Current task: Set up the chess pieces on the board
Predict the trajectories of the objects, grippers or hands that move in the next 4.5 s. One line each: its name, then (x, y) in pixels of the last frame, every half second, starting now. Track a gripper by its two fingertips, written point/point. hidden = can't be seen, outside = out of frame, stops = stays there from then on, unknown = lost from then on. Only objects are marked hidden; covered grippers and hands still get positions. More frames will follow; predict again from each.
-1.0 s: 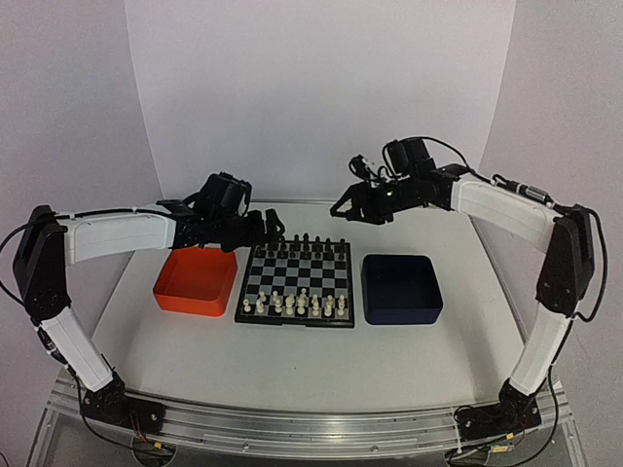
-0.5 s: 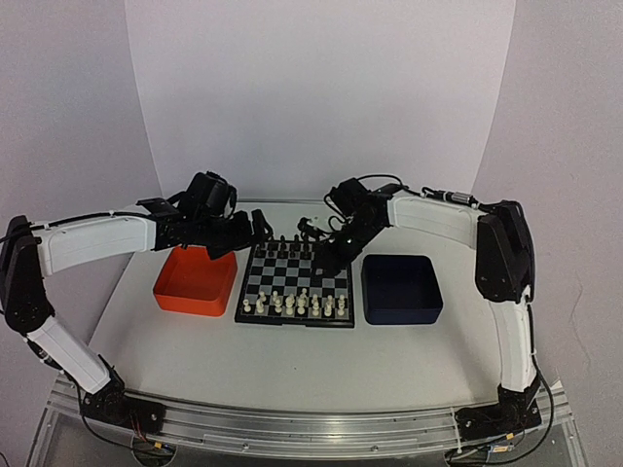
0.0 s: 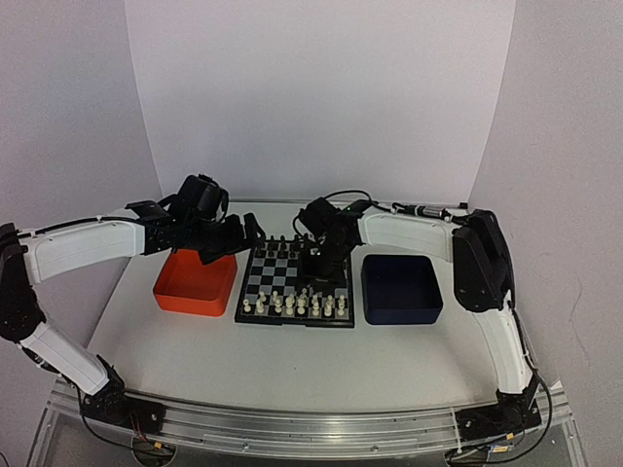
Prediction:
white chess pawn: (304, 295) (304, 295) (303, 292) (298, 270) (278, 266) (242, 259) (246, 280) (246, 290) (246, 296) (246, 297)
robot's left gripper: (228, 251)/(263, 237) (221, 254)/(257, 243) (218, 250)/(255, 240) (221, 249)/(256, 238) (227, 241)/(259, 229) (183, 243)/(218, 223) (179, 253)/(214, 233) (180, 254)/(214, 233) (181, 257)/(216, 237) (182, 259)/(217, 239)
robot's right gripper: (299, 287)/(314, 290) (299, 290)/(311, 293) (304, 290)/(304, 290) (294, 267)/(295, 267) (272, 258)/(272, 258) (241, 260)/(241, 259) (242, 279)/(242, 278) (243, 286)/(244, 285) stops

